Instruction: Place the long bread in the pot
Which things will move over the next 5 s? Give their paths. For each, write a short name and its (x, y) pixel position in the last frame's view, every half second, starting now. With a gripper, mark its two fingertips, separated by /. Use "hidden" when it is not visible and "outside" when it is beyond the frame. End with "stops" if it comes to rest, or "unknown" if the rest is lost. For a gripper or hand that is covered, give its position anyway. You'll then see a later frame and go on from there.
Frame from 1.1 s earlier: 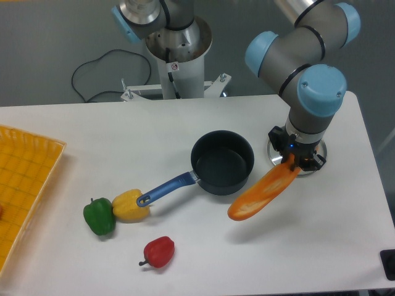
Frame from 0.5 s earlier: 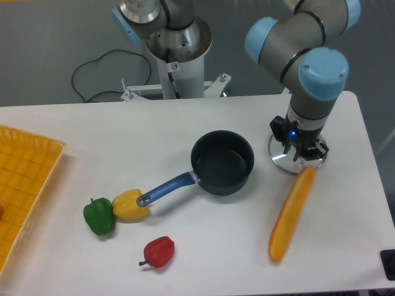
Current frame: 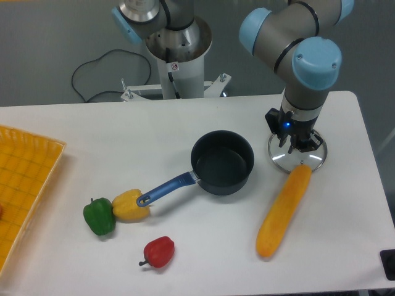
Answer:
long orange bread: (283, 211) (283, 211) (283, 211) (283, 211) (283, 211) (281, 211) (277, 214) (276, 212) (240, 170) (234, 136) (237, 133)
gripper: (292, 150)/(281, 143) (292, 155)/(282, 148) (309, 175)/(297, 167) (307, 186)/(292, 176) (309, 191)/(286, 176) (310, 196)/(287, 182) (301, 189)/(296, 186) (298, 178)/(298, 178) (264, 139)/(264, 139) (254, 99)/(254, 99) (261, 97)/(261, 97)

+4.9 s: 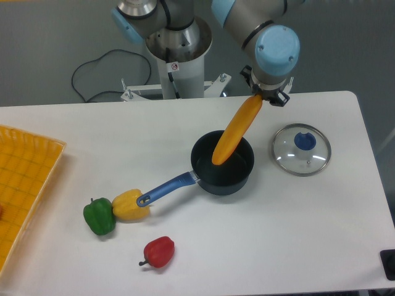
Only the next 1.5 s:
long orange bread: (237, 129) (238, 147) (238, 154) (239, 156)
gripper: (261, 95)/(261, 95) (262, 113)/(261, 112) (267, 130)/(249, 115) (270, 136)/(245, 115)

